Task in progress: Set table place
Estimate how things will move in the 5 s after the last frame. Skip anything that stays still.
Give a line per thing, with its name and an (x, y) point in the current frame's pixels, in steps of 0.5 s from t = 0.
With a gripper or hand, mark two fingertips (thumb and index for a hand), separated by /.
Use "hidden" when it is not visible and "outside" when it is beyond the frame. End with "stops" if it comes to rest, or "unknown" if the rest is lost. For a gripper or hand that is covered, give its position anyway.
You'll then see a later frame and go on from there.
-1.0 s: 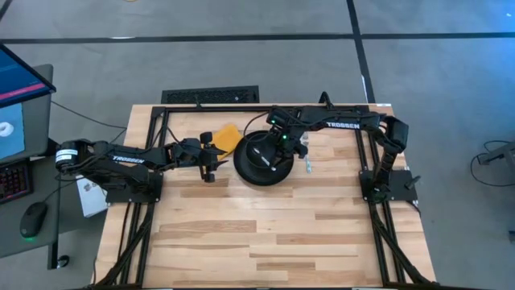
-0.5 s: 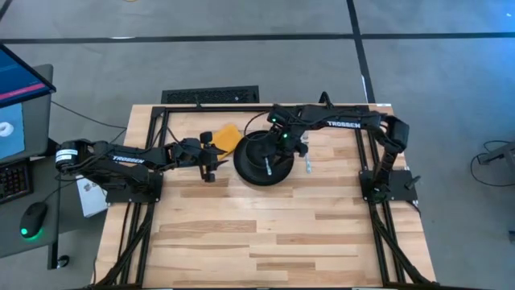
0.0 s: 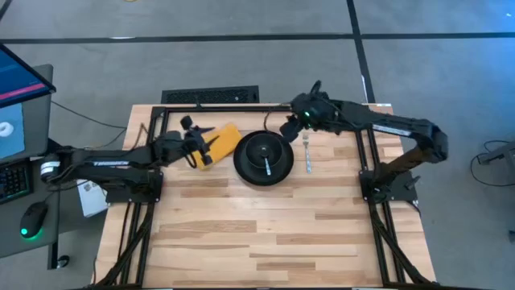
robot's left gripper: (217, 128)/(220, 135) (196, 116)/(201, 122) (189, 121)/(194, 126) (186, 123)/(191, 128) (181, 122)/(187, 127) stops
robot's right gripper: (287, 119)/(293, 113) (317, 123)/(322, 116) (331, 135)/(335, 129) (332, 139)/(335, 133) stops

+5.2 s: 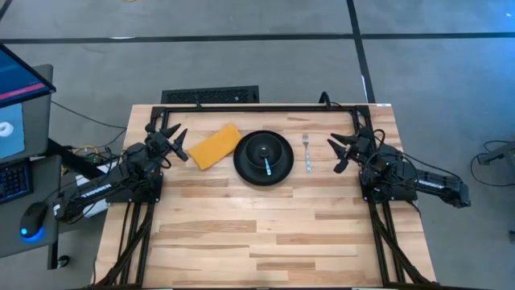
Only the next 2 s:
human hand: outside outside (6, 247)/(14, 237) (14, 224)/(24, 212) (14, 225)/(25, 213)

